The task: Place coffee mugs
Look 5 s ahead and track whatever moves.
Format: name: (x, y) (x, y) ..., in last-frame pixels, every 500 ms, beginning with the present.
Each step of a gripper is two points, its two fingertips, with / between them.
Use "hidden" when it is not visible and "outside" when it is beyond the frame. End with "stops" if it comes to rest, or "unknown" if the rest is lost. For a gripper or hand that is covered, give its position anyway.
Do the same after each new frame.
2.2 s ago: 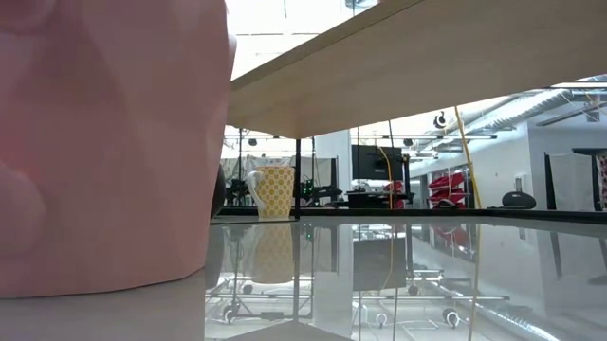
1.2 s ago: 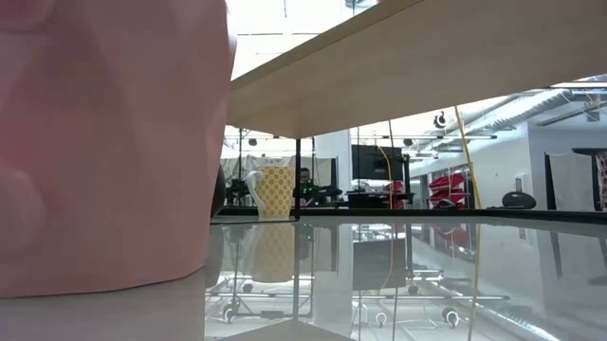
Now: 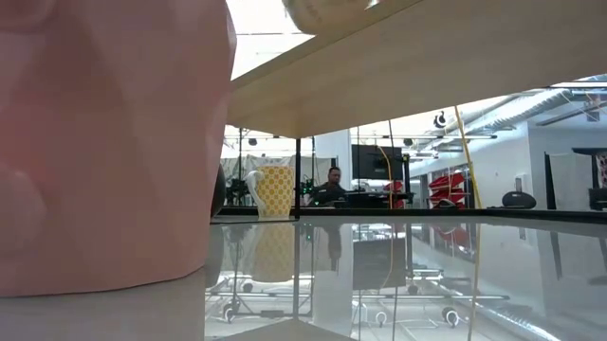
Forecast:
glossy green mug: (329, 6) (330, 7) (331, 8) (334, 9) (337, 9) (346, 9) (356, 8) stops

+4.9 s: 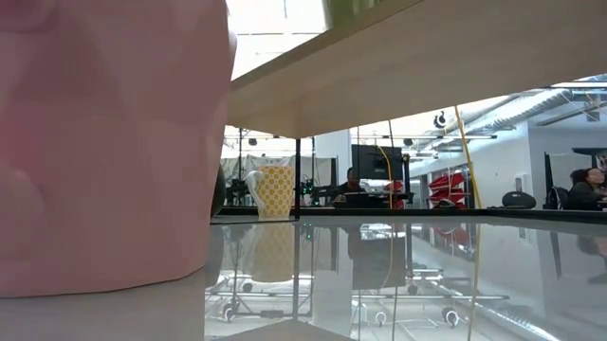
pink faceted mug: (106, 140) (104, 117) (100, 73) (152, 51) (219, 34) (285, 17) hidden hidden (321, 4) (324, 16) (323, 30)
left gripper: outside outside outside outside outside (266, 5)/(269, 11) outside outside (314, 4)/(310, 14) (319, 19)/(313, 29) (317, 35)/(311, 43)

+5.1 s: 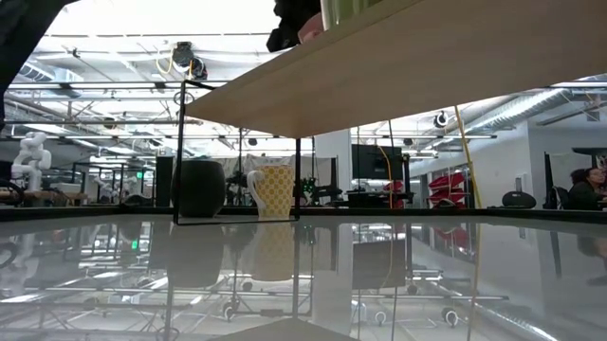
left gripper: (316, 38)/(310, 45) (316, 39)/(309, 46) (318, 44)/(308, 52) (315, 55)/(306, 63) (312, 67)/(304, 74) (310, 74)/(304, 81) (316, 68)/(309, 76) (321, 63)/(313, 71) (314, 60)/(308, 68) (296, 63)/(290, 70) (283, 62)/(281, 65)

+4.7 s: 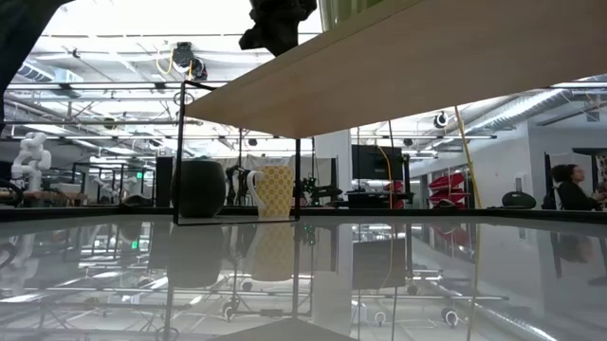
dark rounded mug: (198, 189) (198, 189) (198, 189) (198, 189) (198, 189) (198, 189) (197, 189) (193, 170) (189, 99) hidden hidden
left gripper: (288, 64)/(284, 71) (279, 60)/(279, 62) (269, 56)/(274, 52) (253, 65)/(257, 62) (210, 124)/(214, 121) (206, 145)/(215, 148) (197, 176)/(204, 175) (191, 164)/(198, 162) (186, 92)/(193, 91) outside outside

